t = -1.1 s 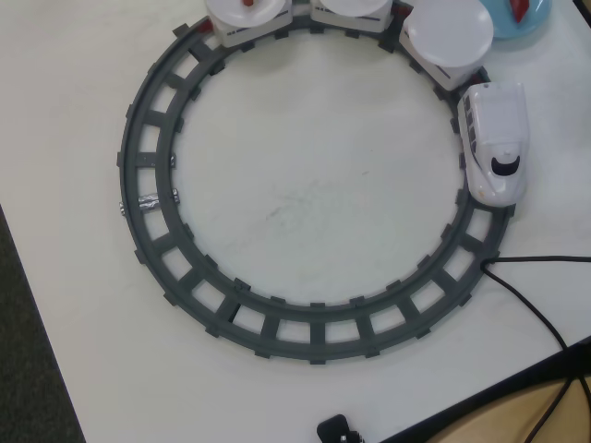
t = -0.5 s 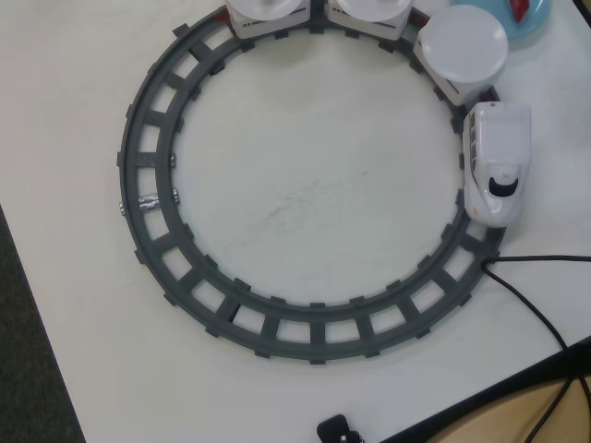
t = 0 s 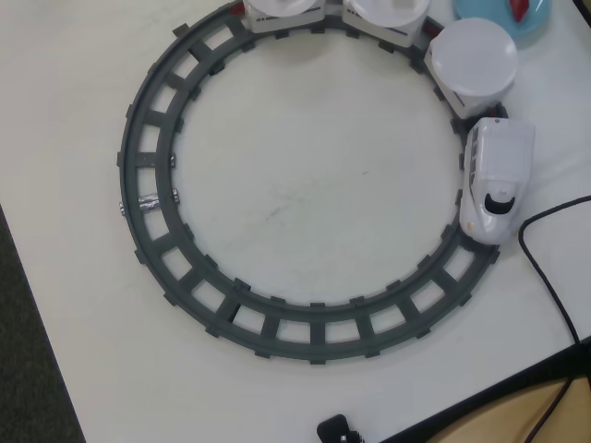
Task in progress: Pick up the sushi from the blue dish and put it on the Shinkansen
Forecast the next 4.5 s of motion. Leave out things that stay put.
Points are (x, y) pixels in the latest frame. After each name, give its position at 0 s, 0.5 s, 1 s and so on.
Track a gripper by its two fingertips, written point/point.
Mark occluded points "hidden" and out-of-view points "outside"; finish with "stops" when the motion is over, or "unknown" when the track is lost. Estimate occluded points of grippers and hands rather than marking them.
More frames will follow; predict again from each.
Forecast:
red tuna sushi: (519, 6) (519, 6) (519, 6) (519, 5) (523, 2) (532, 38) (542, 100) (536, 160) (511, 189) (503, 205)
white toy Shinkansen locomotive: (497, 180) (494, 196) (490, 211) (482, 227) (473, 241) (463, 255) (453, 269) (441, 282) (428, 294) (412, 303)
white train car with plate: (472, 66) (480, 80) (488, 94) (495, 110) (500, 125) (502, 141) (503, 159) (501, 176) (497, 194) (493, 210)
white train car with plate: (386, 12) (401, 17) (416, 22) (430, 29) (443, 37) (455, 48) (466, 60) (476, 73) (484, 88) (491, 102)
white train car with plate: (284, 4) (300, 2) (316, 1) (332, 1) (347, 4) (363, 7) (379, 10) (395, 14) (410, 18) (424, 25)
cream-white sushi: (404, 0) (417, 1) (430, 3) (446, 8) (459, 16) (472, 29) (483, 44) (494, 59) (501, 75) (508, 93)
red and beige sushi: hidden hidden hidden hidden hidden hidden hidden (403, 0) (421, 3) (437, 10)
white robot gripper: outside outside (501, 2)/(534, 2) (504, 3)/(532, 2) outside outside outside (519, 167)/(542, 161) (493, 196)/(517, 191) (478, 199)/(515, 198)

